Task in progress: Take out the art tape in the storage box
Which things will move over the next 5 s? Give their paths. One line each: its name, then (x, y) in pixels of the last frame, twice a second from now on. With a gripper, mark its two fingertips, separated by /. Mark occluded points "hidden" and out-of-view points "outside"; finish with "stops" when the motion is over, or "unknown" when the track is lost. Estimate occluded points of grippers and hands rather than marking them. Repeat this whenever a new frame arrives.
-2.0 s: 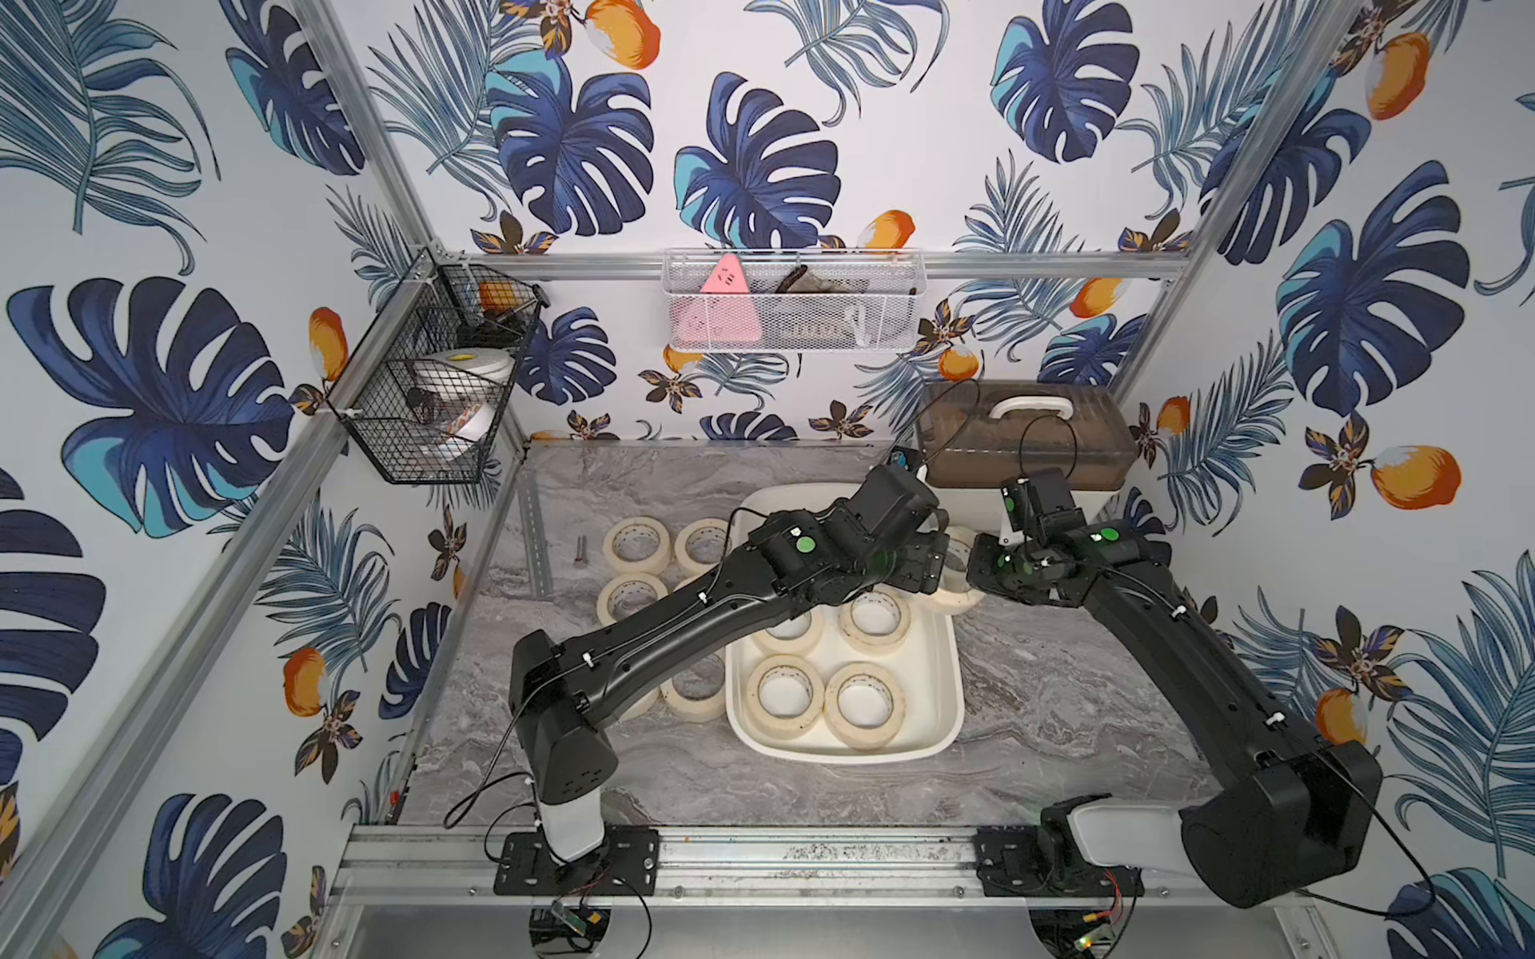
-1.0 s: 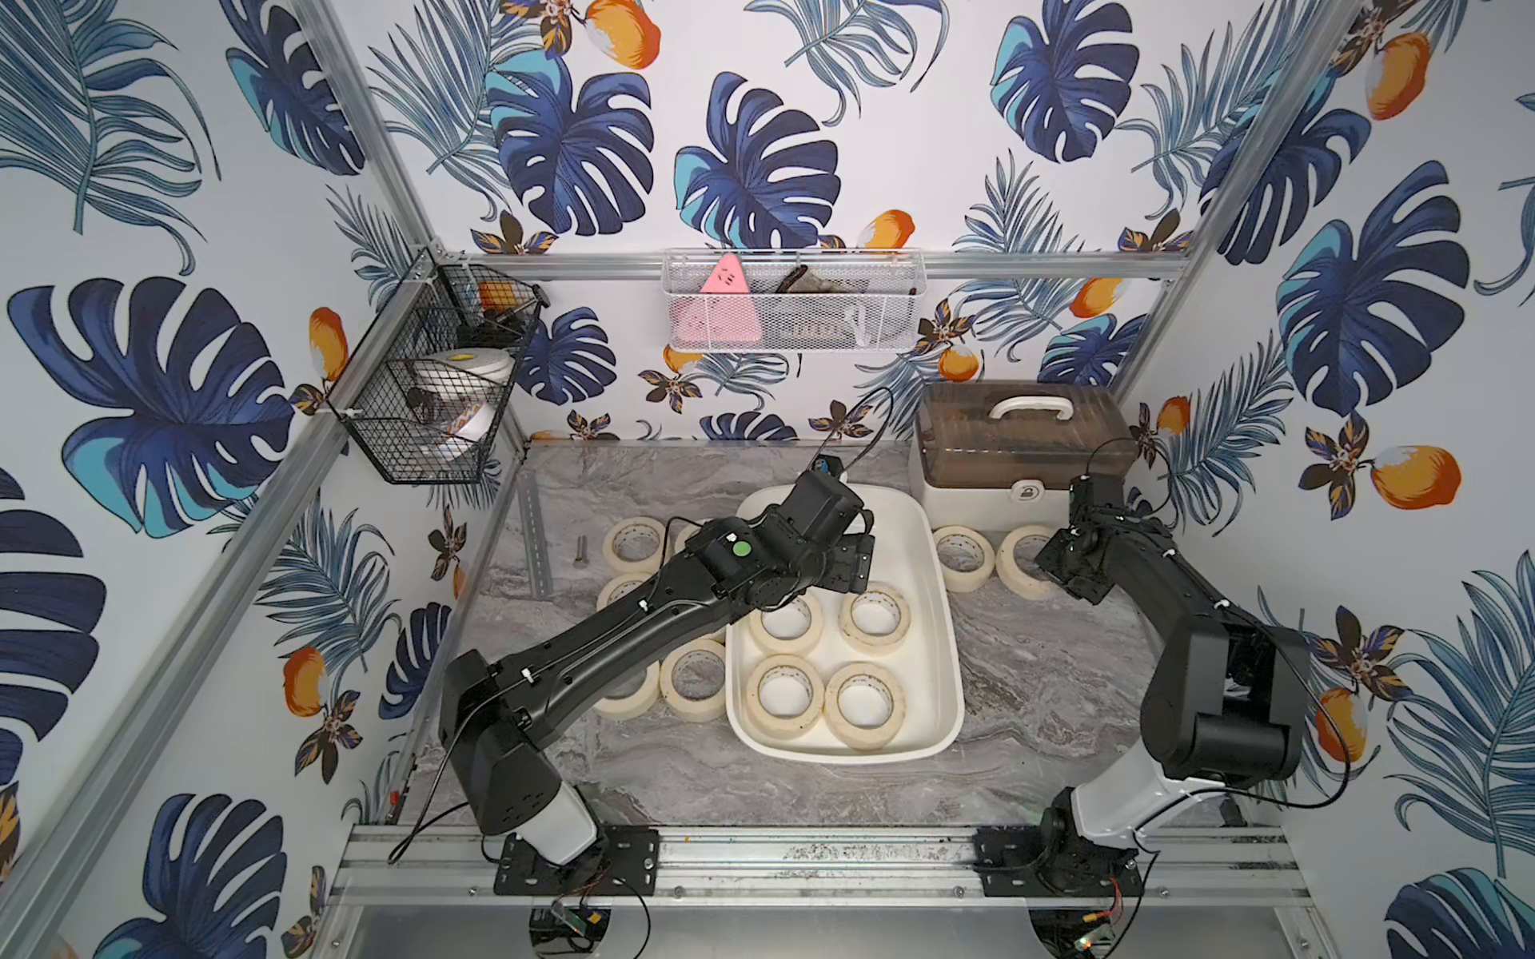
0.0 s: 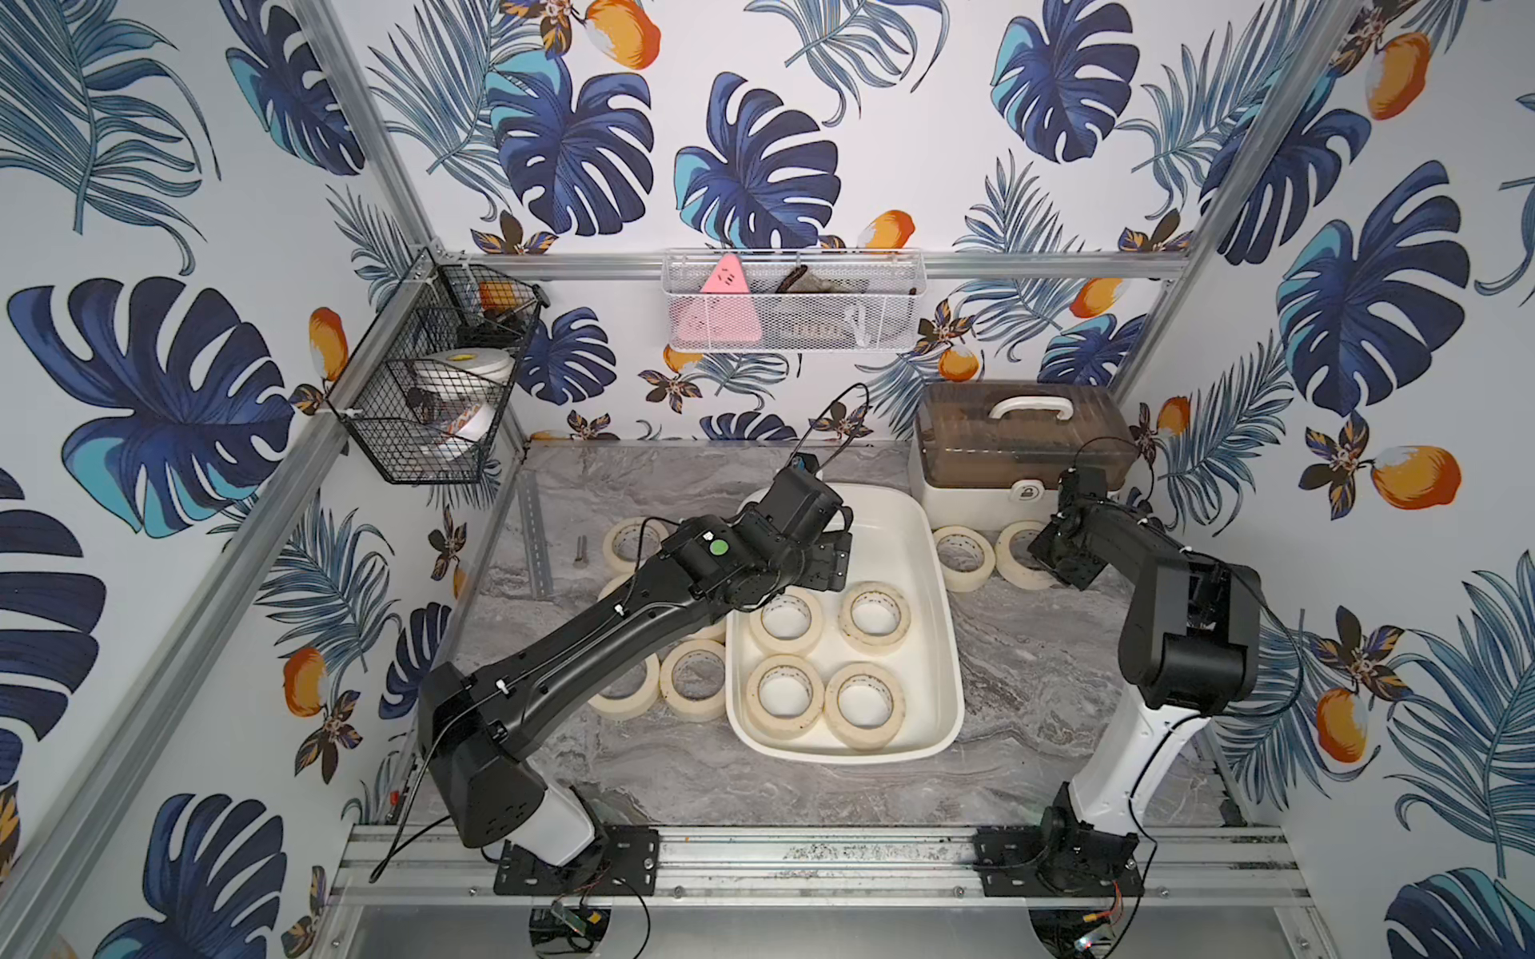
cream masking tape roll: (784, 621) (784, 621) (784, 621) (784, 621) (784, 621) (785, 621) (789, 621) (804, 616) (830, 593) (856, 571) (887, 568)
robot's left gripper: (783, 541)/(842, 552) (780, 542)/(839, 553) (778, 548)/(837, 558) (769, 586)/(824, 590) (750, 623)/(793, 620) (745, 628)/(779, 621) (750, 628)/(777, 622) (763, 621)/(778, 619) (775, 582)/(791, 582) (814, 558)/(830, 561) (847, 557)/(863, 561)
robot's right gripper: (1052, 567)/(1061, 574) (1043, 559)/(1062, 573) (1048, 537)/(1075, 558) (1003, 516)/(1033, 538) (932, 523)/(964, 540) (927, 532)/(959, 548) (926, 534)/(959, 550) (924, 535)/(957, 551) (920, 532)/(952, 548) (905, 538)/(937, 551) (905, 550)/(938, 561)

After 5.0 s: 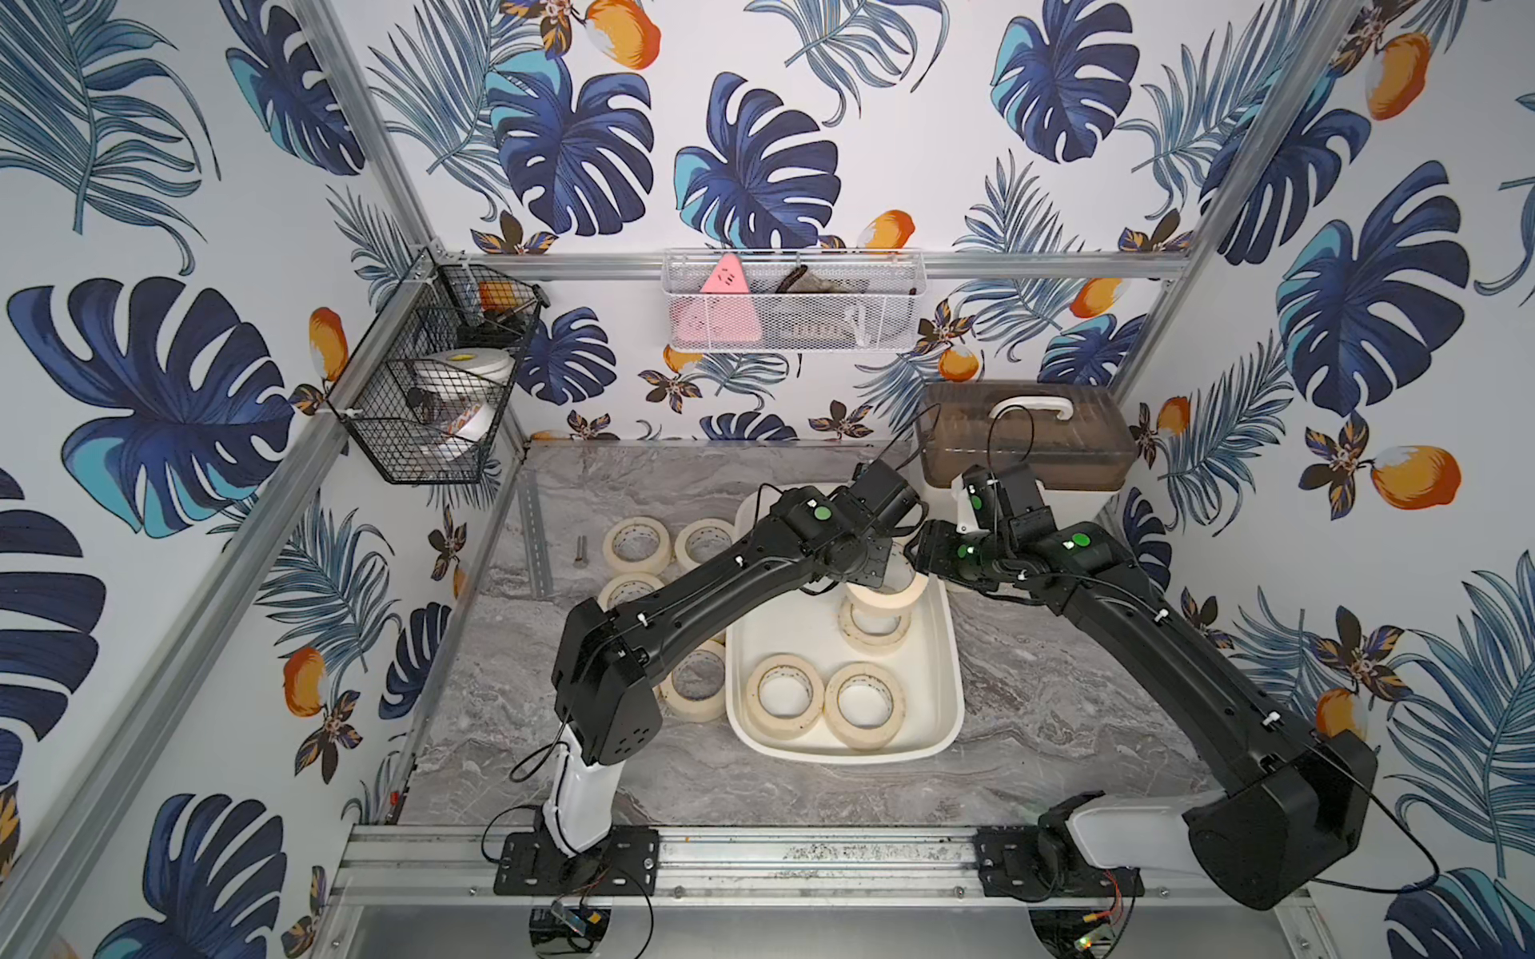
cream masking tape roll: (887, 568) (899, 573) (913, 564) (943, 574) (991, 607) (981, 623) stops
robot's left gripper: (847, 557)/(863, 561) (860, 557)/(877, 561) (859, 558)/(903, 570) (833, 550)/(886, 562) (818, 554)/(871, 565) (808, 559)/(860, 570) (804, 560)/(857, 569) (806, 561)/(859, 571) (808, 566)/(860, 575) (808, 597)/(857, 604) (820, 612)/(860, 616)
robot's right gripper: (905, 550)/(938, 561) (922, 571)/(930, 573) (928, 566)/(941, 568) (982, 561)/(995, 565) (1021, 613)/(1033, 619) (1003, 631)/(1014, 637) (1000, 625)/(1011, 631) (997, 612)/(1020, 625) (987, 568)/(1020, 589) (947, 554)/(981, 574) (933, 552)/(970, 570)

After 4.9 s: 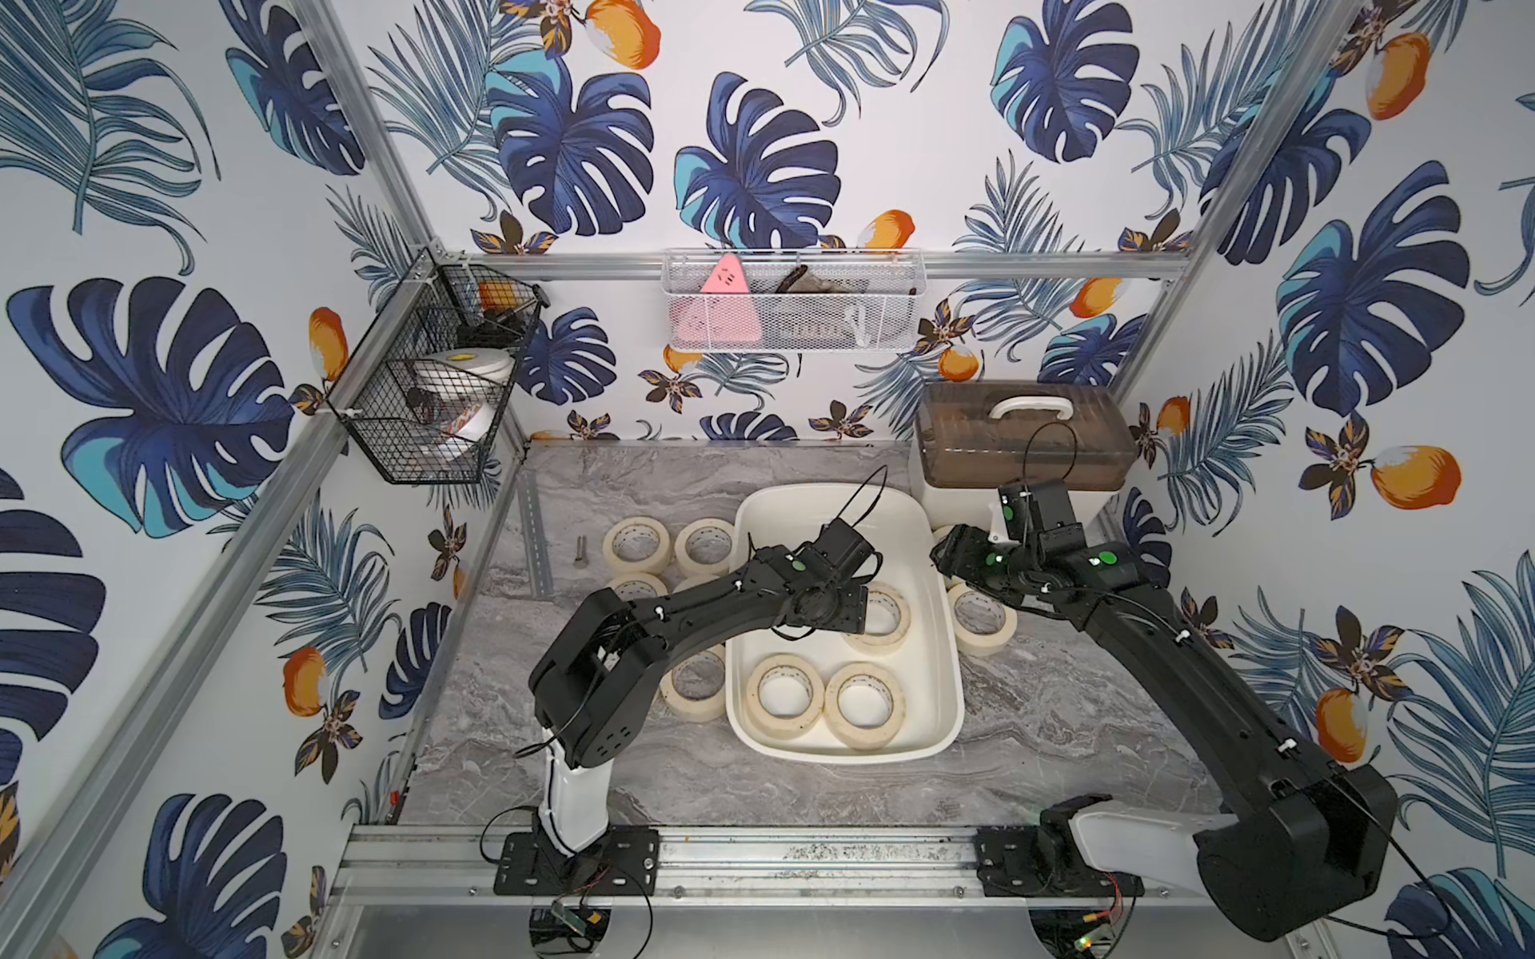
cream masking tape roll: (875, 616) (875, 616) (874, 603) (885, 593) (905, 591) (913, 598) (917, 592) (948, 580) (1019, 583) (1067, 618) (1054, 621)
robot's left gripper: (817, 611)/(859, 615) (830, 614)/(861, 617) (841, 605)/(851, 606) (847, 581)/(860, 582) (871, 577)/(884, 580) (878, 580)/(892, 583) (873, 578)/(903, 584) (853, 559)/(906, 565) (817, 564)/(870, 569) (803, 571)/(856, 573) (793, 573)/(845, 576)
robot's right gripper: (932, 553)/(969, 572) (938, 554)/(975, 572) (941, 556)/(978, 572) (937, 561)/(974, 574) (927, 574)/(963, 584) (937, 578)/(953, 580) (942, 585)/(952, 586) (961, 580)/(972, 582) (1064, 594)/(1073, 602) (1094, 637)/(1100, 647) (1078, 639)/(1085, 648)

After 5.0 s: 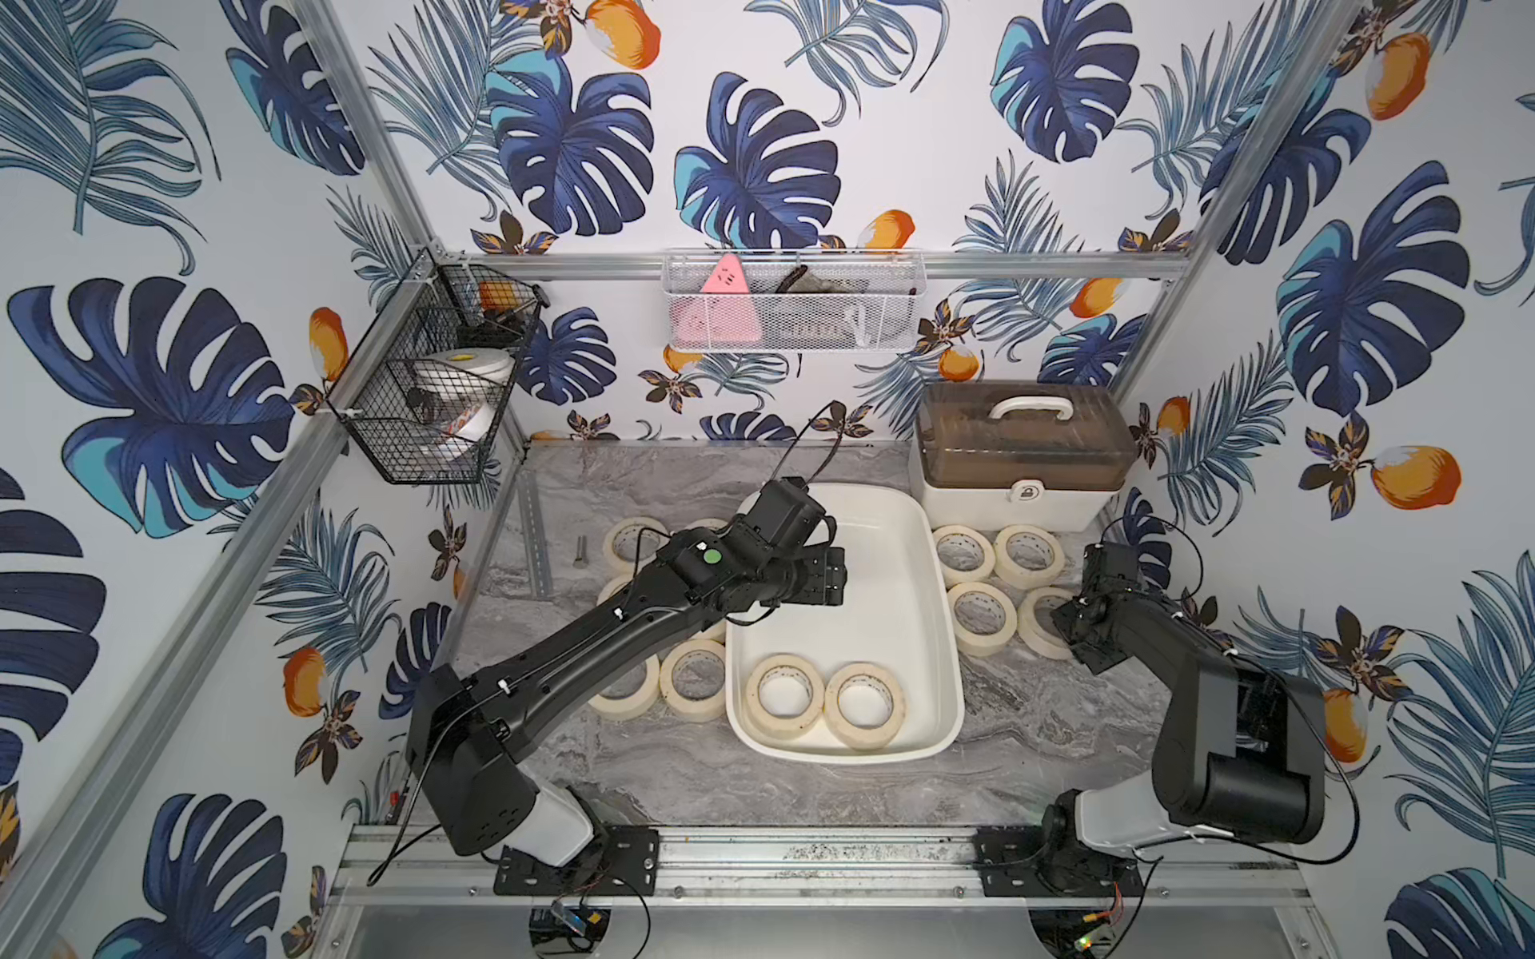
cream masking tape roll: (782, 695) (782, 695) (782, 695) (782, 695) (782, 695) (782, 695) (782, 695) (782, 695) (788, 697) (794, 681) (823, 636)
robot's left gripper: (793, 573)/(845, 576) (789, 572)/(841, 574) (787, 572)/(839, 574) (780, 572)/(833, 576) (771, 604)/(818, 618) (760, 657)/(797, 676) (759, 666)/(788, 689) (758, 660)/(788, 683) (757, 671)/(778, 688) (765, 656)/(777, 665) (781, 612)/(796, 618)
robot's right gripper: (1076, 638)/(1083, 647) (1064, 628)/(1071, 637) (1062, 622)/(1075, 637) (1063, 587)/(1080, 606) (1022, 548)/(1043, 575) (969, 556)/(999, 577) (966, 558)/(996, 579) (966, 557)/(996, 579) (966, 557)/(996, 578) (965, 550)/(995, 571) (934, 545)/(965, 562)

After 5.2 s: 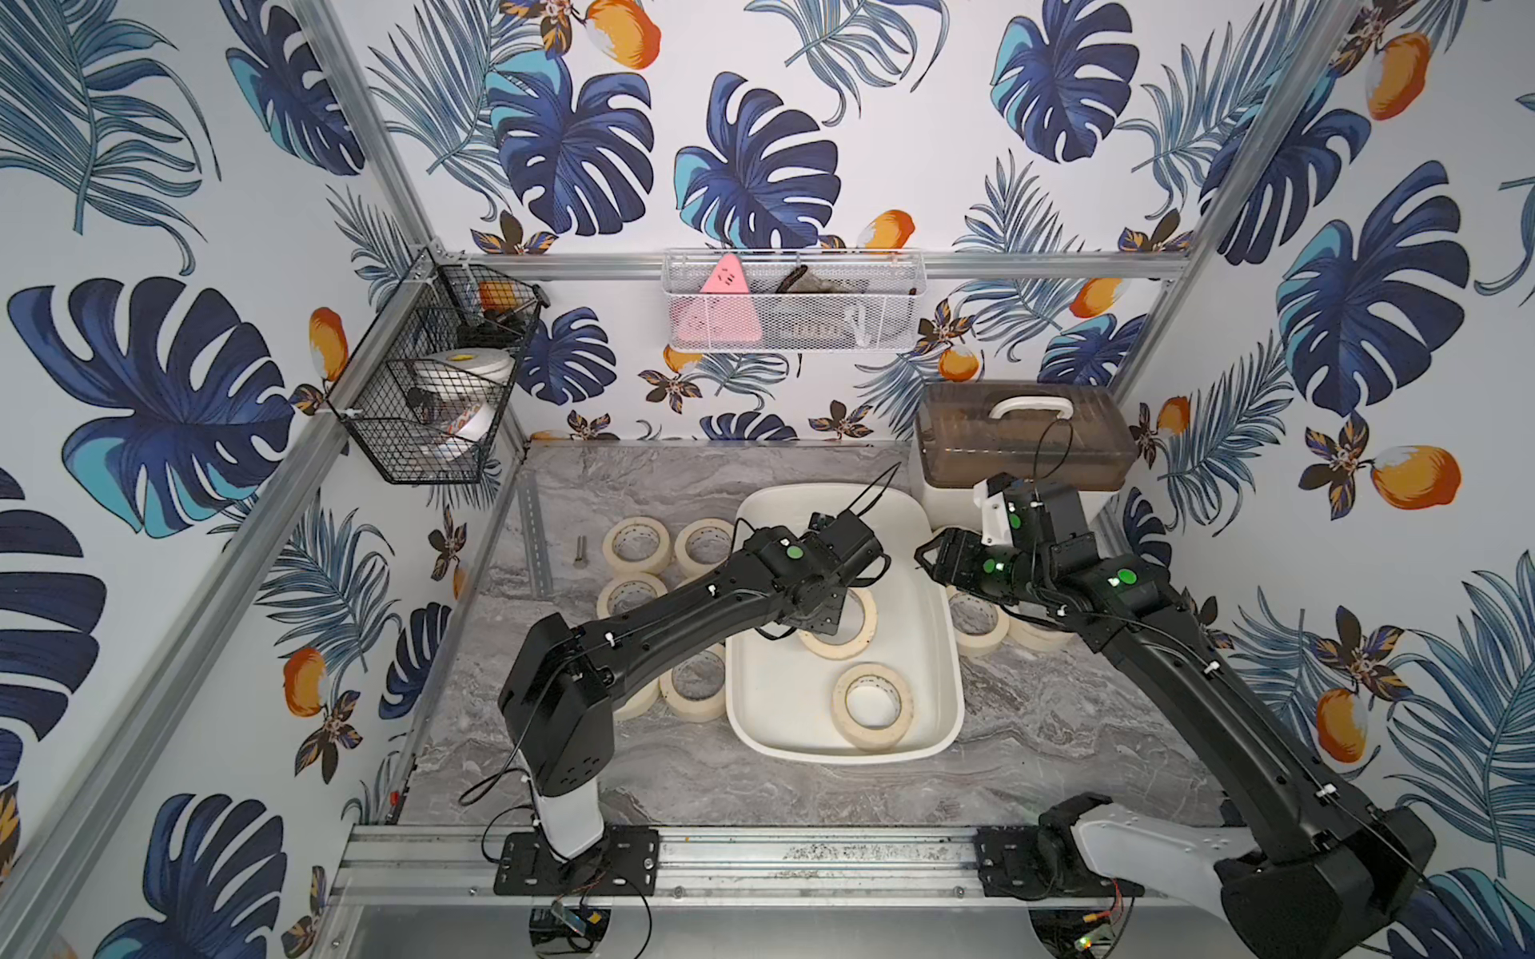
cream masking tape roll: (835, 619) (867, 610) (880, 607) (880, 595) (899, 573) (991, 576) (1019, 637) (1006, 684) (999, 686) stops
robot's left gripper: (797, 607)/(812, 611) (840, 600)/(856, 603) (842, 601)/(858, 603) (837, 587)/(867, 591) (810, 561)/(866, 568) (783, 557)/(839, 562) (775, 563)/(830, 568) (771, 573)/(824, 577) stops
robot's right gripper: (916, 554)/(948, 566) (886, 587)/(922, 591) (903, 592)/(917, 592) (904, 584)/(916, 584) (925, 565)/(937, 566) (1036, 577)/(1048, 584) (1052, 651)/(1063, 660) (1035, 703)/(1045, 712) (1025, 714)/(1036, 723) (1019, 710)/(1028, 719) (1003, 705)/(1018, 719)

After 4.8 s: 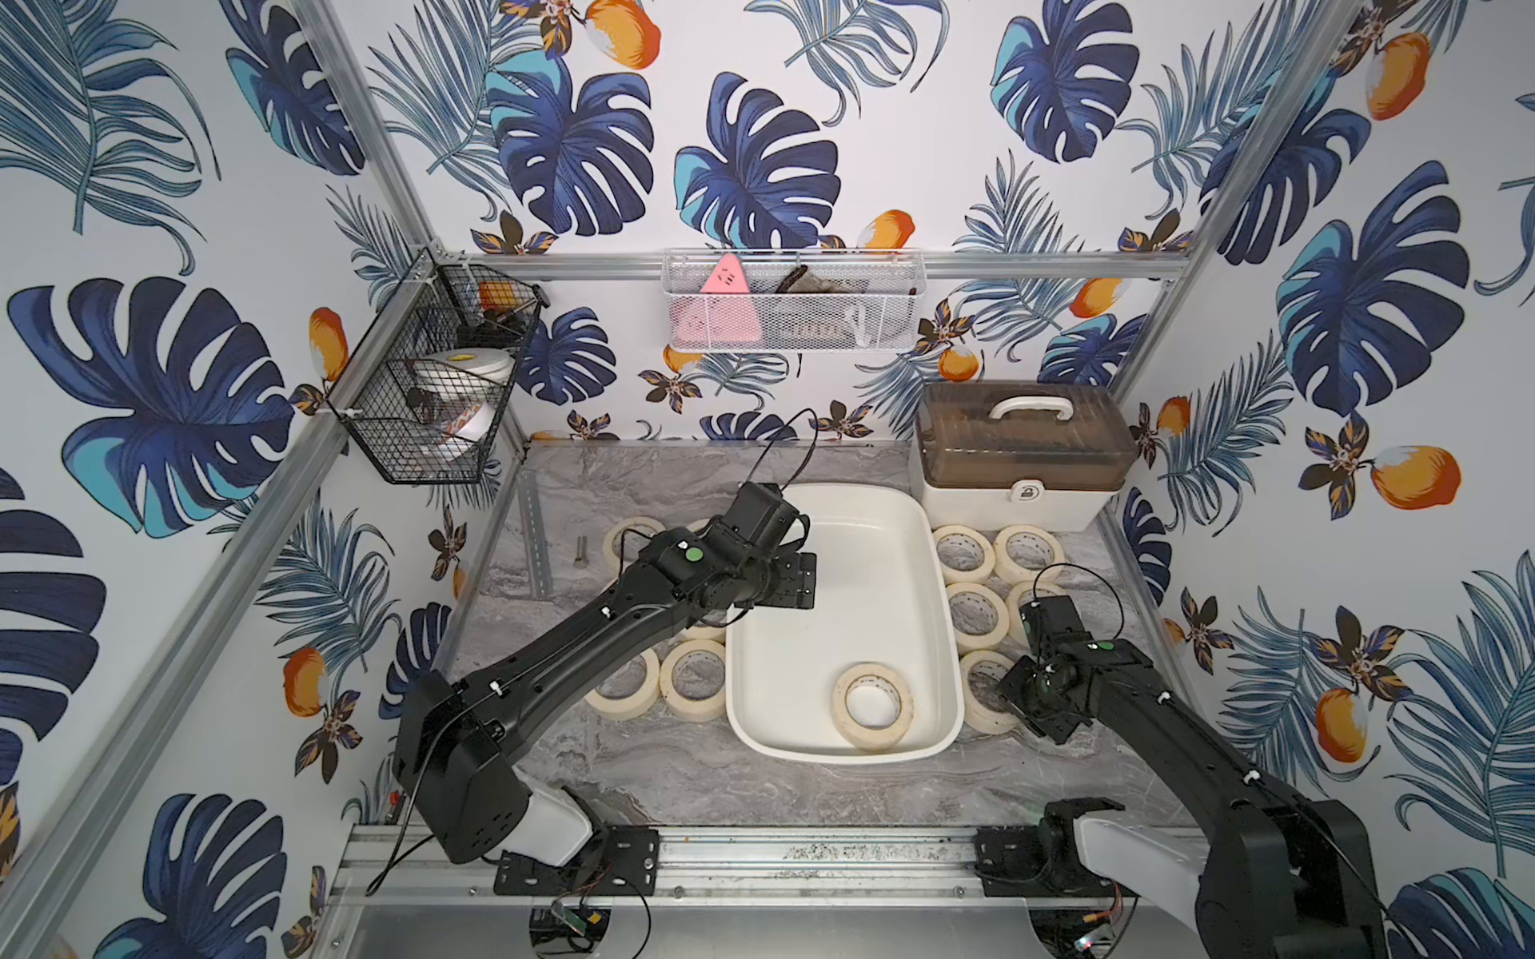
cream masking tape roll: (871, 702) (871, 702) (871, 702) (871, 702) (869, 701) (864, 687) (879, 645) (910, 626) (931, 630) (933, 636) (945, 629)
robot's left gripper: (761, 578)/(814, 582) (761, 581)/(814, 585) (797, 617)/(846, 627) (822, 667)/(867, 683) (825, 687)/(853, 698) (828, 675)/(840, 679) (835, 628)/(849, 632) (875, 610)/(889, 614) (897, 615)/(911, 619) (895, 615)/(910, 620) (885, 594)/(932, 610)
robot's right gripper: (1011, 708)/(1022, 718) (1001, 686)/(1023, 707) (1001, 630)/(1040, 663) (988, 610)/(1029, 643) (990, 609)/(1031, 642) (991, 608)/(1033, 640) (965, 603)/(1006, 628) (935, 613)/(978, 628) (953, 621)/(983, 630) (961, 630)/(970, 632) (967, 628)/(979, 631)

